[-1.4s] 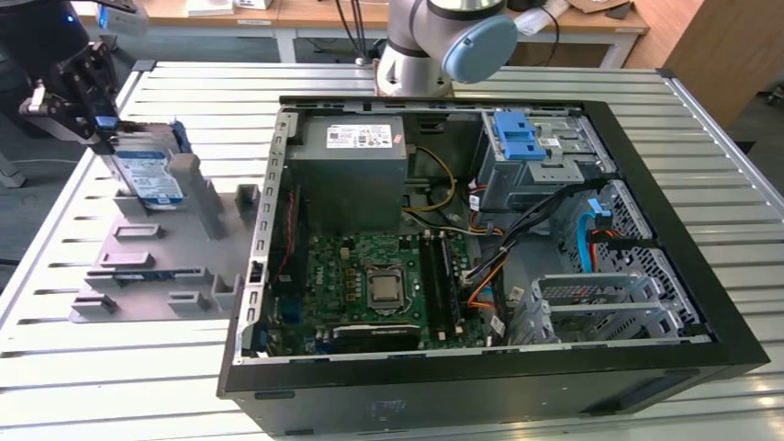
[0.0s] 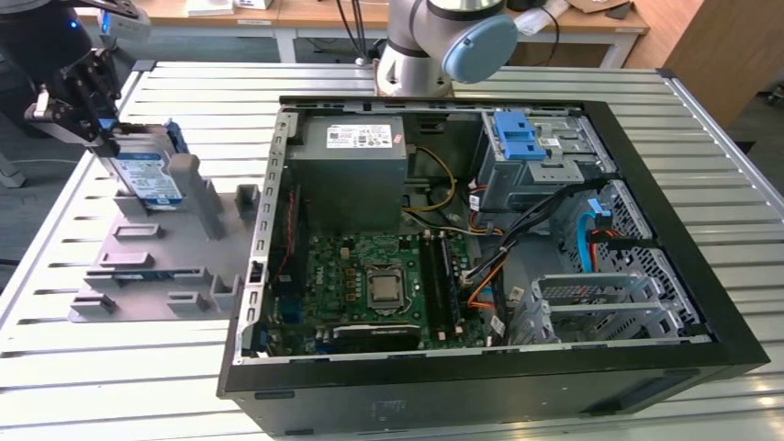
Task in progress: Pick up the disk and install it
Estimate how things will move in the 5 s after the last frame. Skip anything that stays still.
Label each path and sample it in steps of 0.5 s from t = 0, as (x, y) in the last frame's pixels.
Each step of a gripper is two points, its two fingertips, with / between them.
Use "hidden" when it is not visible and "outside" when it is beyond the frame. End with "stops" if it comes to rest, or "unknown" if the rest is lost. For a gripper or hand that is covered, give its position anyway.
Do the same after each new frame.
hard disk in blue caddy: (152, 168) (152, 168) (152, 167) (151, 165) (150, 162) (148, 159) (146, 155) (143, 152) (141, 147) (139, 143) (137, 141)
gripper: (120, 143)/(111, 157) (120, 143)/(111, 157) (120, 142)/(111, 157) (118, 140)/(110, 155) (116, 137)/(107, 151) (114, 133)/(105, 148) (112, 129)/(102, 144) (109, 125)/(100, 140) (106, 120)/(97, 135) (103, 115)/(93, 130) (101, 112)/(91, 127)

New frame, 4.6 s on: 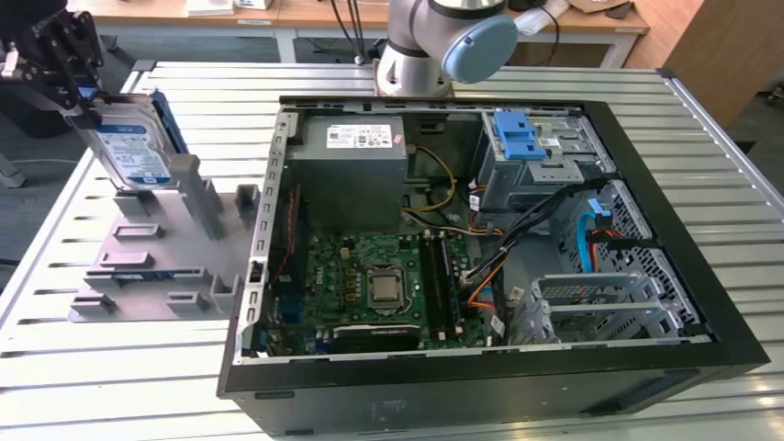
hard disk in blue caddy: (138, 142) (137, 141) (136, 139) (135, 138) (134, 136) (133, 134) (132, 133) (131, 131) (129, 129) stops
gripper: (103, 114)/(93, 129) (101, 112)/(91, 126) (101, 112)/(91, 126) (101, 112)/(91, 126) (100, 109)/(90, 124) (98, 107)/(88, 121) (97, 104)/(86, 119) (95, 102)/(85, 116) (94, 100)/(83, 114) stops

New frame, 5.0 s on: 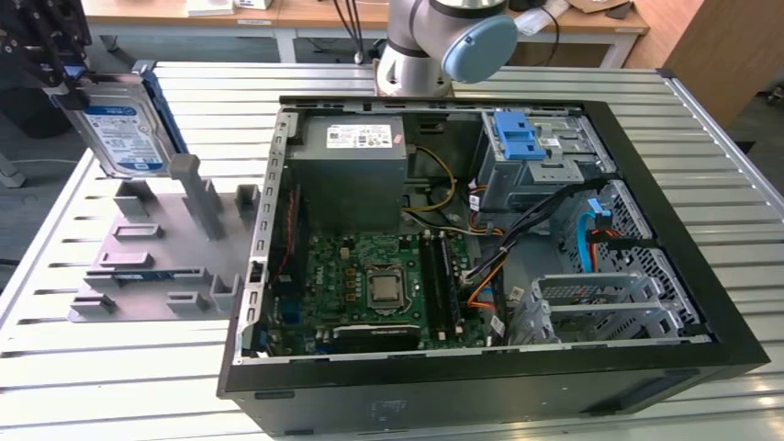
hard disk in blue caddy: (126, 125) (125, 122) (123, 120) (122, 117) (119, 114) (118, 111) (117, 109) (115, 106) (113, 104) stops
gripper: (91, 96)/(81, 110) (90, 94)/(79, 108) (88, 91)/(77, 105) (86, 87)/(75, 102) (84, 84)/(73, 99) (82, 81)/(71, 96) (81, 78)/(69, 93) (79, 75)/(67, 90) (77, 73)/(65, 87) (76, 70)/(63, 84) (73, 66)/(61, 80)

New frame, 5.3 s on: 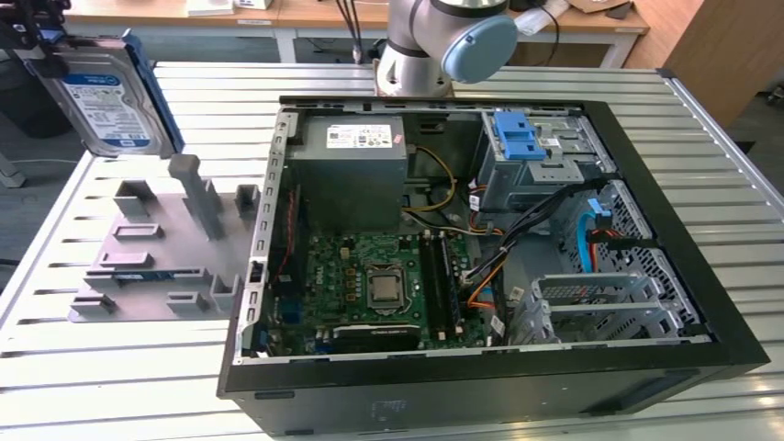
hard disk in blue caddy: (109, 97) (107, 93) (105, 89) (103, 86) (102, 83) (100, 80) (98, 76) (96, 72) (94, 68) (92, 65) (90, 60)
gripper: (72, 64)/(60, 78) (70, 60)/(57, 74) (67, 56)/(54, 70) (65, 52)/(52, 66) (62, 48)/(49, 62) (60, 44)/(47, 58) (57, 40)/(44, 54) (55, 36)/(41, 49) (52, 32)/(38, 45) (50, 27)/(35, 41) (46, 21)/(31, 35)

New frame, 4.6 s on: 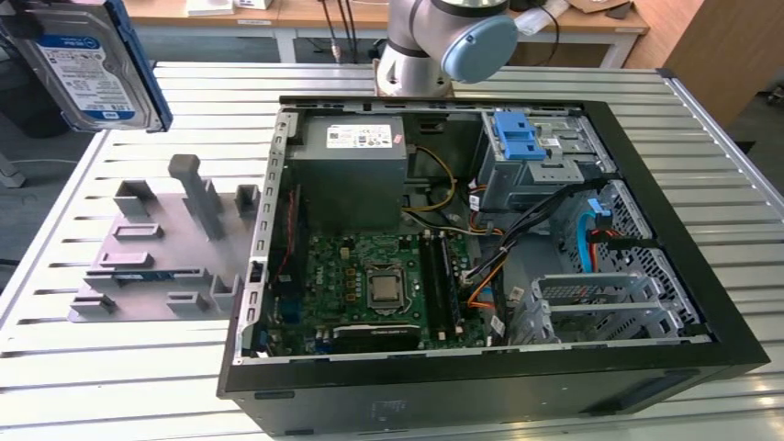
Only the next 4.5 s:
hard disk in blue caddy: (92, 64) (90, 59) (87, 55) (86, 50) (84, 46) (81, 42) (79, 36) (76, 30) (73, 24) (71, 18)
gripper: (49, 26)/(34, 39) (46, 20)/(31, 34) (43, 15)/(28, 29) (40, 11)/(24, 24) (36, 5)/(20, 18) outside/(16, 11) outside/(12, 5) outside outside outside

